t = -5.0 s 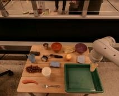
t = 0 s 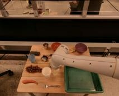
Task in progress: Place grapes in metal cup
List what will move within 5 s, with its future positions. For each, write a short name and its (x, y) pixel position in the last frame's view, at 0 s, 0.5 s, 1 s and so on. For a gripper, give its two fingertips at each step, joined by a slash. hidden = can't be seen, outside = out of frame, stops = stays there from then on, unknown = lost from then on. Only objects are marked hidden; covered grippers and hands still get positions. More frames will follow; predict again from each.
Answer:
robot's right gripper: (55, 74)/(49, 61) (51, 74)/(45, 61) (48, 73)/(43, 60) (46, 72)/(41, 60) (43, 72)/(39, 60) (42, 72)/(37, 60) (40, 72)/(36, 59) (39, 71)/(34, 58) (36, 70)/(30, 58) (34, 69)/(29, 56) (35, 71)/(29, 60)

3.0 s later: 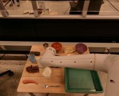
robot's right gripper: (40, 72)/(36, 59) (39, 71)/(34, 58) (36, 70)/(30, 58) (34, 69)/(29, 56) (35, 71)/(29, 60) (35, 72)/(30, 61) (35, 73)/(29, 62) (35, 73)/(29, 63) (35, 72)/(30, 65) (36, 73)/(31, 64) (35, 70)/(32, 66)

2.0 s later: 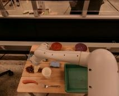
robot's right gripper: (35, 71)/(29, 60) (35, 72)/(30, 61) (35, 73)/(29, 62) (35, 73)/(29, 63) (35, 72)/(30, 65) (36, 73)/(31, 64) (35, 70)/(32, 66) (35, 69)/(34, 68) (34, 66)/(34, 65) (35, 65)/(34, 64) (35, 66)/(33, 62)

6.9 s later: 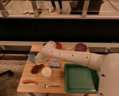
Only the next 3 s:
robot's right gripper: (38, 65)/(35, 61) (40, 68)/(33, 57) (40, 68)/(33, 57) (40, 69)/(32, 58) (37, 70)/(30, 59) (38, 70)/(31, 60) (38, 70)/(31, 60)

